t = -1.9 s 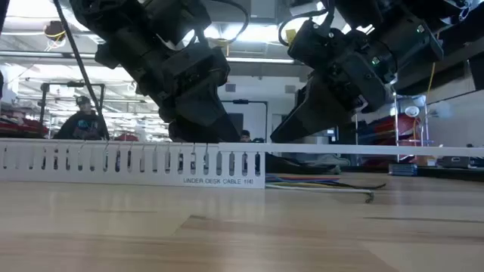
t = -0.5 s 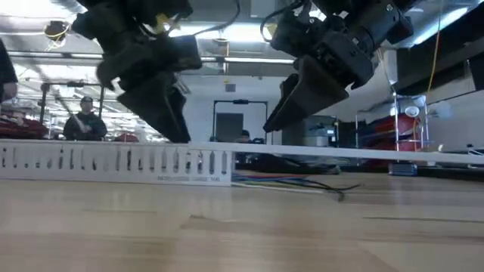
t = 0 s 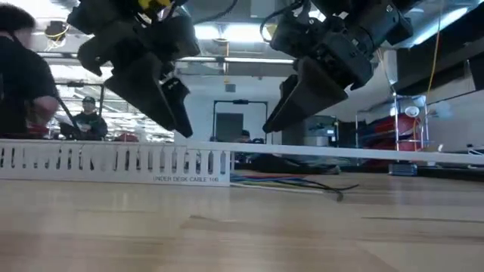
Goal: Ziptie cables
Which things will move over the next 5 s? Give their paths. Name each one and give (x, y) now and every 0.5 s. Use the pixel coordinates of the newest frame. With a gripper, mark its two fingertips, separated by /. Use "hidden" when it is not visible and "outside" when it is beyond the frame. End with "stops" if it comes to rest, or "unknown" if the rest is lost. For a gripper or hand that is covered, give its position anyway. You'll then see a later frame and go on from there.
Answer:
long white duct cover: (335, 152) (334, 152) (333, 152) (331, 152) (331, 152) (330, 152) (328, 151) (324, 154) (323, 155) stops
left gripper: (172, 131)/(190, 137) (173, 161)/(183, 150) (180, 167)/(185, 153) (181, 167)/(185, 153) (181, 167)/(185, 153) (180, 167)/(186, 152) (178, 167)/(188, 150) (172, 171)/(186, 150) (160, 177)/(180, 150) (140, 169)/(161, 148) (142, 169)/(157, 151)
right gripper: (265, 131)/(264, 128) (260, 131)/(261, 129) (250, 137)/(253, 135) (248, 151)/(249, 145) (249, 161)/(249, 152) (244, 163)/(246, 154) (234, 159)/(240, 152) (227, 162)/(236, 153) (225, 162)/(234, 153) stops

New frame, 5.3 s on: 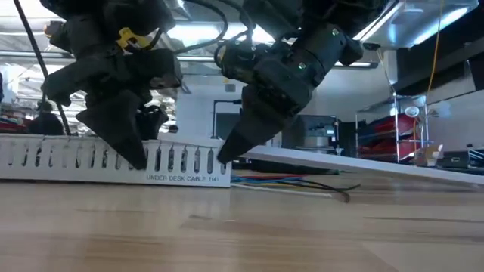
white slotted cable duct: (113, 161) (116, 159) (120, 157) (120, 161) (121, 162) (122, 163) (122, 163) (120, 162) (119, 162) (121, 162) (123, 162)
long white duct cover: (321, 159) (319, 159) (319, 157) (319, 156) (318, 156) (317, 155) (316, 150) (313, 150) (314, 150) (317, 150) (321, 150)
bundle of coloured wires: (290, 185) (295, 185) (301, 184) (302, 184) (303, 185) (304, 185) (305, 185) (302, 185) (302, 185) (305, 185) (308, 185)
left gripper: (143, 169)/(155, 152) (148, 168)/(157, 151) (156, 163)/(165, 148) (162, 153)/(172, 142) (168, 141)/(177, 136) (171, 133)/(178, 133) (157, 141)/(167, 140) (111, 166)/(141, 149) (82, 157)/(112, 147) (107, 163)/(128, 151) (135, 170)/(147, 154)

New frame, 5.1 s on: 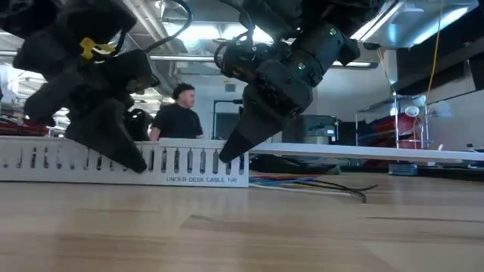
long white duct cover: (321, 150) (316, 150) (310, 149) (305, 147) (299, 145) (293, 145) (287, 147) (282, 147) (286, 143) (289, 142) (285, 143)
bundle of coloured wires: (309, 185) (309, 185) (310, 185) (311, 185) (315, 185) (320, 185) (321, 186) (321, 186) (329, 189) (331, 191) (326, 190)
left gripper: (143, 172)/(152, 155) (142, 172)/(151, 155) (141, 172)/(150, 155) (141, 171)/(150, 155) (142, 167)/(152, 151) (137, 163)/(150, 148) (123, 172)/(138, 154) (126, 171)/(140, 154) (127, 170)/(141, 154) (130, 165)/(142, 150) (134, 157)/(145, 143)
right gripper: (222, 161)/(231, 152) (207, 159)/(218, 151) (193, 158)/(204, 150) (179, 155)/(191, 147) (170, 152)/(183, 145) (167, 144)/(181, 141) (166, 124)/(181, 134) (190, 140)/(200, 137) (197, 146)/(207, 141) (193, 150)/(204, 143) (187, 151)/(198, 143)

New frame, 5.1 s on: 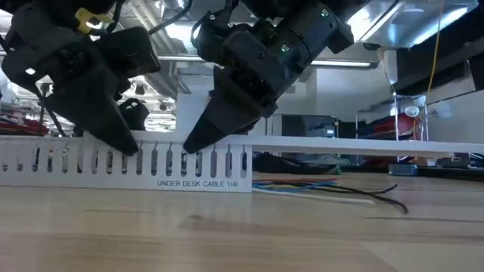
white slotted cable duct: (126, 164) (126, 165) (126, 165) (125, 164) (131, 163) (132, 163) (132, 163) (132, 163) (132, 163) (138, 164) (141, 164)
long white duct cover: (284, 144) (282, 144) (281, 146) (280, 146) (285, 147) (286, 147) (286, 147) (286, 147) (286, 147) (297, 147) (304, 147)
bundle of coloured wires: (324, 190) (325, 190) (325, 190) (325, 190) (329, 187) (330, 187) (330, 187) (330, 187) (330, 187) (342, 188) (350, 188)
left gripper: (135, 155)/(146, 142) (162, 131)/(167, 130) (152, 137)/(159, 136) (149, 138)/(157, 137) (168, 139)/(176, 138) (155, 138)/(162, 138) (132, 136)/(139, 138) (109, 133)/(115, 138) (78, 126)/(104, 137) (74, 139)/(105, 140) (89, 149)/(111, 142)
right gripper: (186, 151)/(197, 144) (186, 152)/(197, 144) (187, 156)/(197, 148) (193, 164)/(203, 152) (230, 127)/(237, 124) (230, 116)/(237, 118) (219, 115)/(226, 120) (207, 113)/(216, 122) (205, 113)/(214, 123) (205, 113)/(214, 123) (201, 108)/(211, 120)

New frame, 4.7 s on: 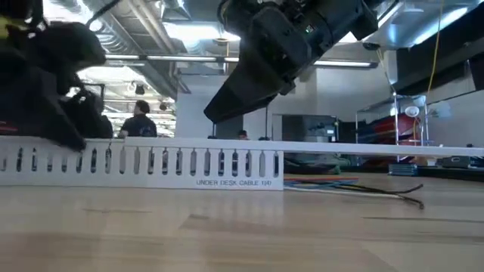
long white duct cover: (304, 147) (304, 147) (304, 147) (304, 147) (302, 146) (290, 146) (278, 145) (275, 146) (276, 146) (278, 146) (263, 143)
bundle of coloured wires: (350, 188) (350, 188) (350, 188) (351, 188) (351, 188) (353, 190) (354, 191) (338, 189) (335, 188) (336, 188) (357, 189)
left gripper: (82, 150)/(108, 142) (93, 148)/(113, 141) (102, 153)/(116, 145) (110, 159)/(120, 148) (115, 163)/(121, 150) (104, 165)/(114, 151) (92, 166)/(107, 151) (101, 168)/(113, 152) (62, 155)/(97, 146) (59, 160)/(85, 148) (64, 164)/(84, 149)
right gripper: (205, 113)/(214, 123) (198, 104)/(209, 117) (196, 122)/(207, 128) (194, 139)/(204, 139) (189, 153)/(199, 147) (171, 153)/(183, 146) (153, 153)/(168, 145) (149, 154)/(165, 146) (150, 155)/(165, 147) (153, 155)/(168, 147) (134, 152)/(151, 144)

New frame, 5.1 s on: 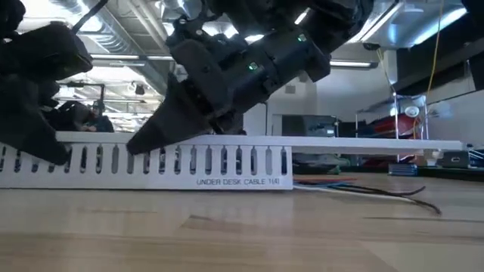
long white duct cover: (259, 142) (254, 143) (251, 144) (252, 144) (253, 142) (255, 143) (254, 144) (255, 144) (254, 144) (250, 143) (240, 141)
left gripper: (65, 164)/(85, 150) (37, 157)/(68, 146) (10, 145)/(47, 140) (14, 162)/(47, 147) (30, 169)/(54, 150) (47, 169)/(65, 151) (52, 167)/(69, 151) (57, 165)/(74, 151) (53, 159)/(77, 147) (53, 156)/(73, 144) (39, 160)/(65, 145)
right gripper: (129, 151)/(146, 144) (126, 152)/(143, 144) (124, 153)/(141, 145) (127, 154)/(144, 146) (123, 152)/(141, 144) (123, 152)/(141, 144) (125, 152)/(142, 144) (127, 154)/(144, 145) (127, 154)/(144, 145) (120, 152)/(138, 144) (105, 150)/(125, 142)

